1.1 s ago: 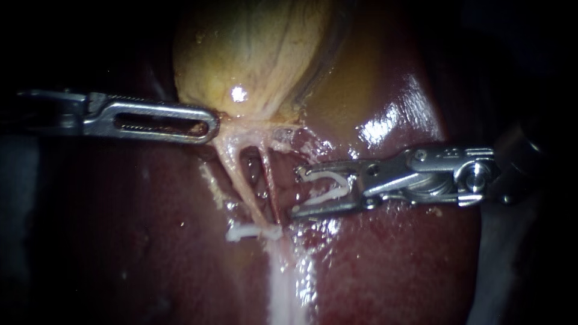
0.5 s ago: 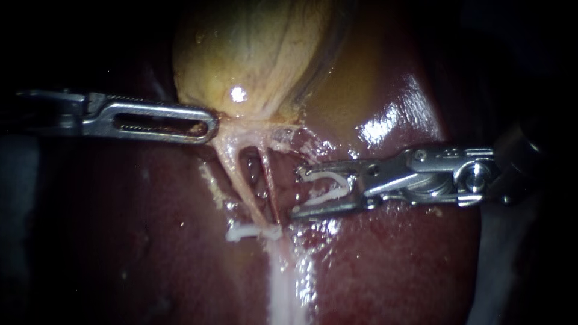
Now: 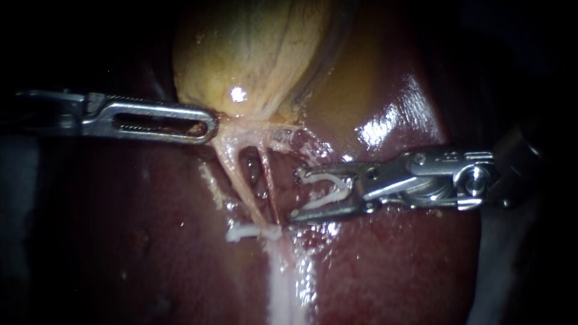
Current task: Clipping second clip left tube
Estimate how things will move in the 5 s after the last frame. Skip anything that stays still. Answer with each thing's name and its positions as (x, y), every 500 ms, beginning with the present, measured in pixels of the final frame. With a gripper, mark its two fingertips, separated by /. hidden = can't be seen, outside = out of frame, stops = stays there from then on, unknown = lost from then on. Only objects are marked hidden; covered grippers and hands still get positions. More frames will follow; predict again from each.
white surgical clip: (327, 190) (320, 200) (315, 202) (306, 207) (299, 209) (307, 202) (305, 203) (291, 208) (275, 216) (258, 225) (247, 230)
right gripper: (298, 175)/(289, 218) (292, 181)/(282, 228) (286, 183)/(275, 232) (277, 187)/(265, 237) (270, 188)/(258, 240) (278, 182)/(266, 234) (275, 183)/(262, 235) (261, 187)/(248, 239) (246, 196)/(233, 246) (231, 205)/(218, 255) (221, 211)/(209, 261)

